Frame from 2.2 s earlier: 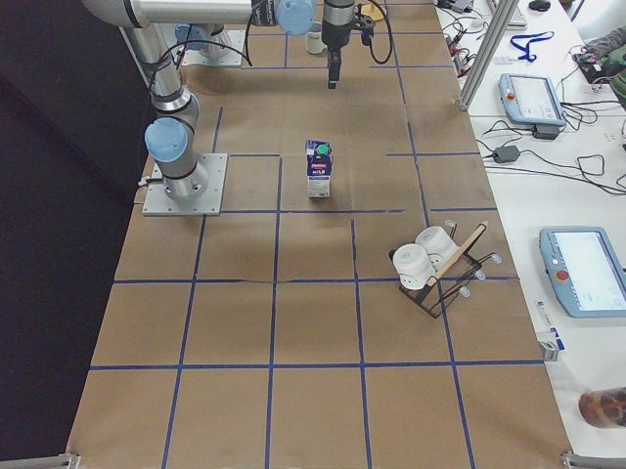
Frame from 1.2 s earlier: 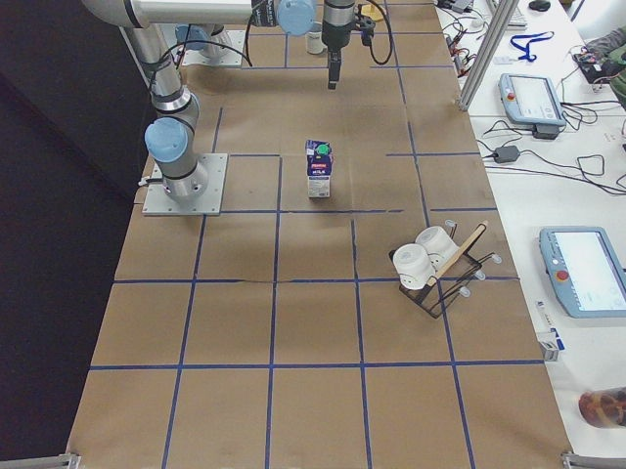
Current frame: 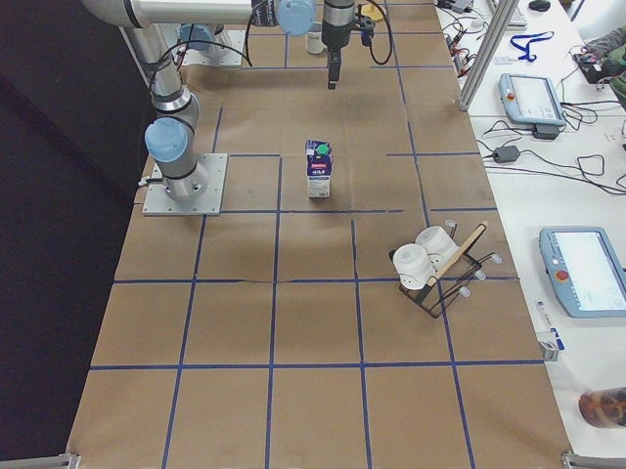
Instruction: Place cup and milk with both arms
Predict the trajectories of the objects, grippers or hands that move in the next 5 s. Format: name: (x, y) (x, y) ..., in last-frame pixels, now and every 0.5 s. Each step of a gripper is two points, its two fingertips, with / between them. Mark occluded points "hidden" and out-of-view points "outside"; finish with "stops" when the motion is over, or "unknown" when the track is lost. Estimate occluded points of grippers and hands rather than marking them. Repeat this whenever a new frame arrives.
white mug: (316, 41) (316, 41) (316, 41) (316, 41) (316, 41) (316, 41) (315, 40) (314, 39) (318, 40) (336, 50) (354, 60)
right gripper: outside (318, 21)/(318, 15) (316, 29)/(316, 23) (316, 34)/(316, 28) (315, 36)/(315, 31) (315, 38)/(315, 34) (314, 37)/(314, 34) (313, 36)/(313, 33) (317, 37)/(317, 34) (335, 46)/(335, 43) (353, 55)/(353, 52)

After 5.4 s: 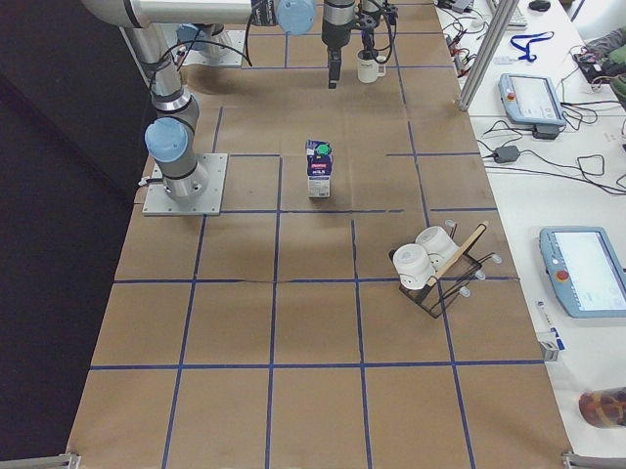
white mug: (369, 67) (375, 74) (380, 84) stops
left gripper: (333, 89)/(332, 79) (333, 89)/(332, 79) (333, 89)/(332, 79) (333, 89)/(332, 79) (333, 89)/(332, 79) (333, 96)/(332, 86) (334, 107)/(333, 98) (330, 126)/(329, 115) (325, 145)/(324, 133) (323, 152)/(322, 140) (321, 159)/(320, 146)
right gripper: (368, 62)/(368, 59) (374, 68)/(374, 65) (379, 77)/(379, 74) (378, 81)/(378, 78) (377, 82)/(377, 78) (375, 70)/(375, 65) (372, 49)/(371, 42) outside outside outside outside

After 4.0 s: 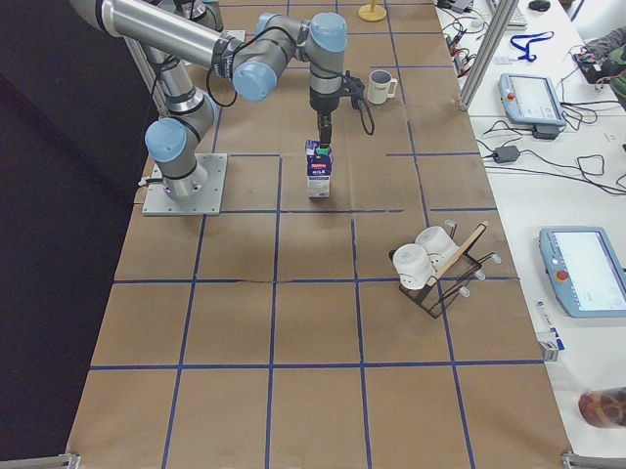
blue and white milk carton: (319, 170) (319, 170) (319, 170) (319, 170) (321, 168) (334, 151) (347, 133) (363, 112) (379, 92) stops
left gripper: (325, 146)/(324, 134) (323, 152)/(322, 140) (321, 159)/(320, 147) (320, 164)/(319, 152) (321, 162)/(321, 151) (335, 144)/(334, 133) (349, 125)/(348, 115) (366, 103)/(365, 94) (383, 82)/(381, 74) (386, 82)/(384, 73) (389, 82)/(386, 73)

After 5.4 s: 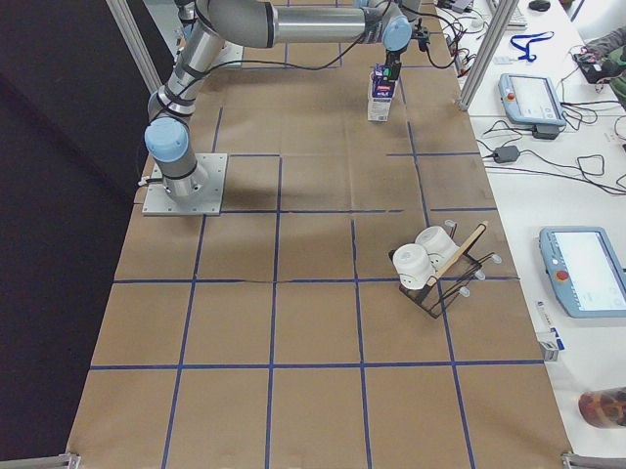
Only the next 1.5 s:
left gripper: (391, 82)/(388, 72) (365, 84)/(363, 74) (339, 86)/(338, 76) (327, 89)/(327, 80)

